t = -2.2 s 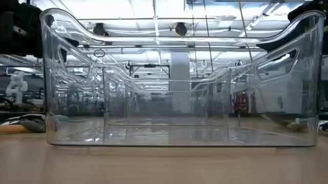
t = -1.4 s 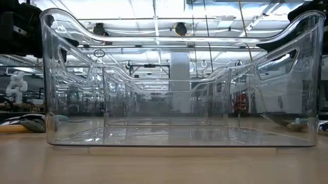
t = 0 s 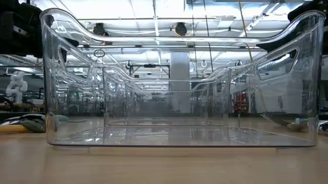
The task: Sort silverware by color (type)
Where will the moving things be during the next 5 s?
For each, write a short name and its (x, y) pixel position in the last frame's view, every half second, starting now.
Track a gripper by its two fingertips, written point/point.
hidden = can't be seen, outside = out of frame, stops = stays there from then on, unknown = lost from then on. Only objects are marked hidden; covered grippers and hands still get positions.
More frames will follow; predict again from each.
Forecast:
robot's left gripper: (78, 44)/(78, 44) (78, 44)/(78, 44) (78, 44)/(78, 44) (78, 44)/(78, 44) (78, 44)/(78, 44) (78, 43)/(78, 43) (78, 43)/(78, 43) (79, 27)/(79, 27) (102, 17)/(102, 17) (137, 20)/(137, 20) (150, 18)/(150, 18)
robot's right gripper: (255, 46)/(255, 46) (255, 46)/(255, 46) (255, 46)/(255, 46) (255, 19)/(255, 19) (249, 2)/(249, 2) (251, 6)/(251, 6) (296, 35)/(296, 36) outside outside outside outside

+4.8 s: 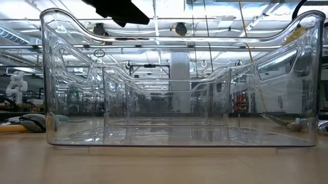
clear plastic bin: (180, 88) (180, 88) (180, 88) (180, 88) (173, 88) stops
green-handled spoon: (324, 126) (325, 127) (327, 128) hidden (320, 25) (295, 25) (268, 21) (243, 18) (228, 15) stops
robot's left gripper: (148, 21)/(148, 21) (150, 16)/(150, 16) (151, 14)/(151, 14) outside outside outside outside outside outside outside outside
robot's right gripper: outside outside outside outside (285, 22)/(285, 22) (255, 11)/(255, 11) (220, 6)/(220, 6) (205, 10)/(205, 10) (205, 5)/(205, 5) stops

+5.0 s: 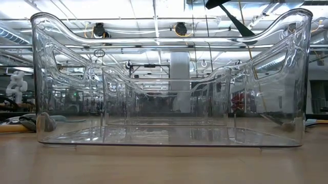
green-handled spoon: (228, 13) (229, 14) (233, 15) (236, 16) (232, 15) (220, 18) (217, 17) (215, 20) (211, 17) (189, 9) (175, 21)
robot's left gripper: outside outside outside outside outside outside outside outside outside outside (158, 12)/(158, 12)
robot's right gripper: (203, 5)/(203, 4) (205, 5)/(205, 5) (208, 4)/(208, 4) (208, 4)/(208, 4) (207, 5)/(208, 2) outside outside outside (227, 11)/(225, 5) (234, 10)/(231, 3) (242, 8)/(237, 1)

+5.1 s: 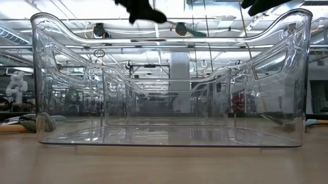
green-handled spoon: (173, 24) (170, 52) (166, 71) (169, 78) (169, 78) (170, 77) (167, 78) (166, 93) (165, 108) (164, 117) (164, 117)
robot's left gripper: (158, 22)/(158, 22) (152, 51)/(153, 51) (146, 66)/(146, 66) (148, 71)/(148, 70) (148, 71)/(148, 70) (149, 70)/(150, 69) (148, 70)/(150, 70) (147, 71)/(150, 69) (151, 58)/(153, 57) (148, 36)/(149, 34) (101, 21)/(101, 19)
robot's right gripper: (245, 10)/(239, 4) (248, 14)/(243, 7) (246, 15)/(240, 9) (244, 17)/(239, 10) (243, 16)/(238, 10) (243, 16)/(238, 10) (243, 16)/(238, 10) (243, 16)/(238, 10) (243, 17)/(238, 10) (249, 21)/(243, 15) (251, 22)/(244, 16)

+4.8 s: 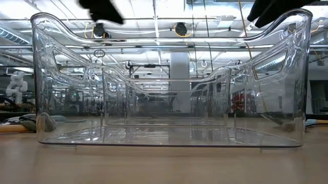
green-handled spoon: (30, 123) (30, 123) (30, 123) (30, 123) (30, 123) (30, 123) (30, 123) (30, 123) (30, 122) (32, 116) (40, 90)
robot's left gripper: (122, 24)/(121, 22) (75, 30)/(74, 28) (62, 55)/(60, 55) (58, 63)/(54, 62) (45, 92)/(39, 94) (49, 107)/(33, 111) (49, 109)/(21, 115) (51, 122)/(23, 131) (39, 129)/(27, 132) (46, 121)/(45, 121) (53, 95)/(52, 96)

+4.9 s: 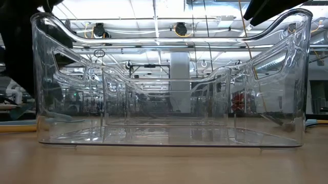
green-handled spoon: (33, 100) (69, 50) (98, 9) hidden hidden hidden hidden hidden (234, 2) (225, 5) (196, 12)
robot's left gripper: (50, 103)/(49, 103) (85, 41)/(84, 41) outside outside outside outside outside outside outside outside (126, 18)/(125, 15)
robot's right gripper: (246, 20)/(241, 15) (246, 20)/(241, 15) outside outside outside outside outside outside outside outside (182, 3)/(182, 3)

